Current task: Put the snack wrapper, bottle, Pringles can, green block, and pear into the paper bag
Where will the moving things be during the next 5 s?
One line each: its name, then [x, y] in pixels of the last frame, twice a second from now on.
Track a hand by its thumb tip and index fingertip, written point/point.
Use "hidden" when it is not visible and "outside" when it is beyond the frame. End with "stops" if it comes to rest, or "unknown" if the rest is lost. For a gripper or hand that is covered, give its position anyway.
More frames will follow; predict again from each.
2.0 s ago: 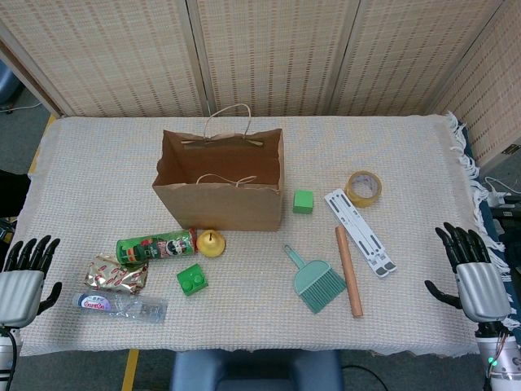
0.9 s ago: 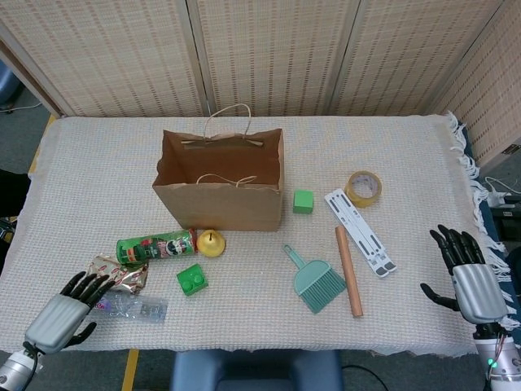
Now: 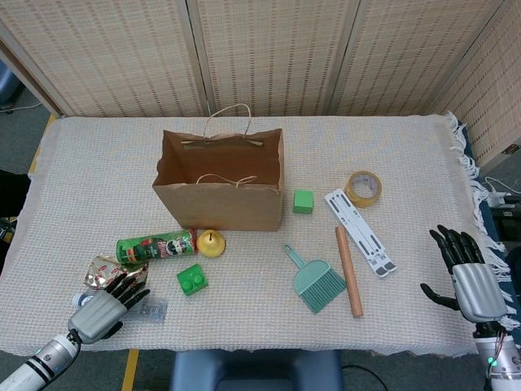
gold foil snack wrapper: [116, 275] [112, 270] [95, 255] [88, 192] [160, 144] [215, 136] [225, 142] [216, 145] [239, 182] stops
clear plastic bottle: [121, 306] [117, 301] [107, 283] [107, 218] [181, 184] [229, 176] [236, 181] [228, 186] [245, 193] [253, 188] [254, 187]
left robot hand: [121, 324]/[149, 291] [121, 312]/[141, 288] [112, 295]/[131, 268] [110, 233]/[121, 201] [177, 198]/[198, 169] [228, 190]/[251, 161] [238, 195]/[261, 170] [229, 201]/[253, 177] [229, 203]/[259, 173] [223, 192]/[252, 159] [150, 208]/[166, 171]

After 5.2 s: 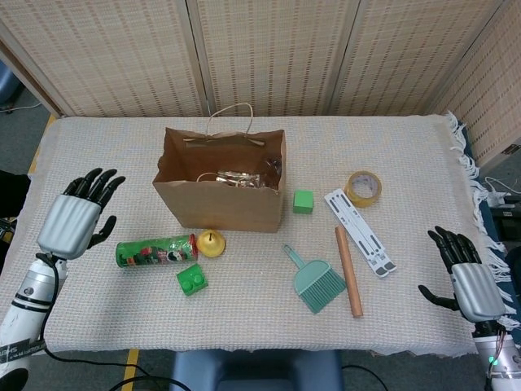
green Pringles can: [156, 251] [156, 251] [156, 251] [152, 246] [107, 207] [87, 154] [149, 122] [211, 133] [231, 180] [233, 201] [233, 201]
left robot hand: [113, 218]/[124, 178] [123, 264]/[136, 222] [141, 272]/[156, 233] [145, 263]/[157, 232] [104, 226]/[104, 194] [96, 180]/[71, 146] [161, 152]/[129, 117] [216, 163]/[195, 126] [220, 176]/[206, 131] [144, 165]/[146, 143] [85, 206]/[90, 194]

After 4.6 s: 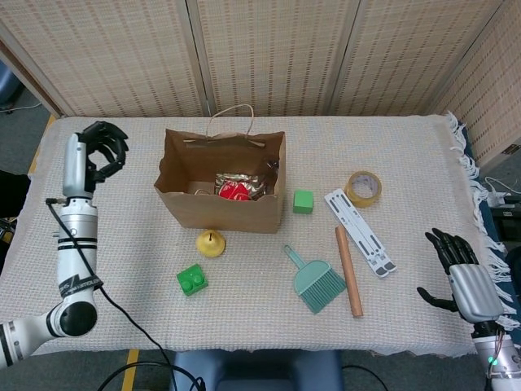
green studded toy block: [192, 279] [192, 279] [192, 279] [192, 279] [192, 279] [192, 279] [170, 290] [143, 307] [135, 314] [131, 314] [127, 314]
left robot hand: [121, 161]/[127, 148] [76, 218]/[81, 205] [122, 275]/[145, 255] [158, 308]/[192, 284] [177, 304]/[212, 282] [191, 301]/[223, 281] [177, 291]/[198, 275] [146, 273]/[157, 260] [136, 288]/[152, 264] [138, 315]/[161, 277] [124, 323]/[148, 284]

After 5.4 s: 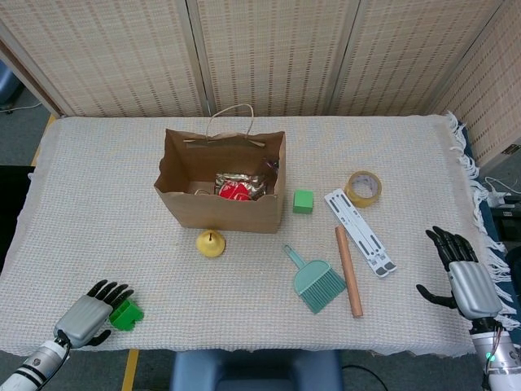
green studded toy block: [125, 314] [127, 319] [124, 306] [94, 231] [131, 163] [196, 164] [204, 190] [197, 200] stops
left robot hand: [109, 332]/[133, 291] [112, 336]/[135, 300] [114, 319]/[131, 288] [94, 248]/[92, 213] [133, 183]/[125, 143] [192, 183]/[194, 142] [199, 188]/[200, 142] [139, 199]/[143, 175] [127, 253]/[143, 229] [171, 276]/[198, 246] [197, 268]/[227, 241]

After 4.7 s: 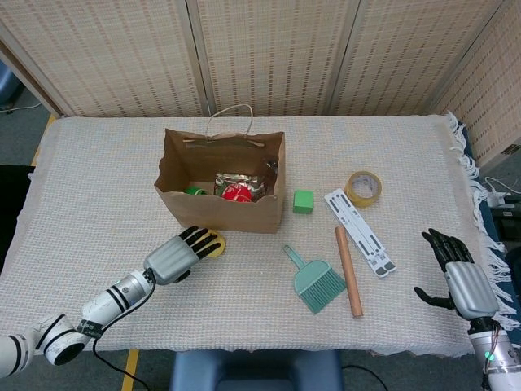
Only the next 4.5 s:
yellow pear: [211, 244] [210, 244] [208, 247] [177, 242] [90, 190] [110, 161] [173, 181] [210, 196] [200, 200] [194, 203]
left robot hand: [190, 272]/[220, 244] [201, 266]/[231, 239] [206, 263]/[227, 244] [180, 255]/[194, 238] [99, 203]/[105, 181] [120, 171]/[118, 144] [179, 193]/[183, 157] [205, 211]/[209, 164] [146, 225]/[149, 179] [111, 234]/[113, 189]

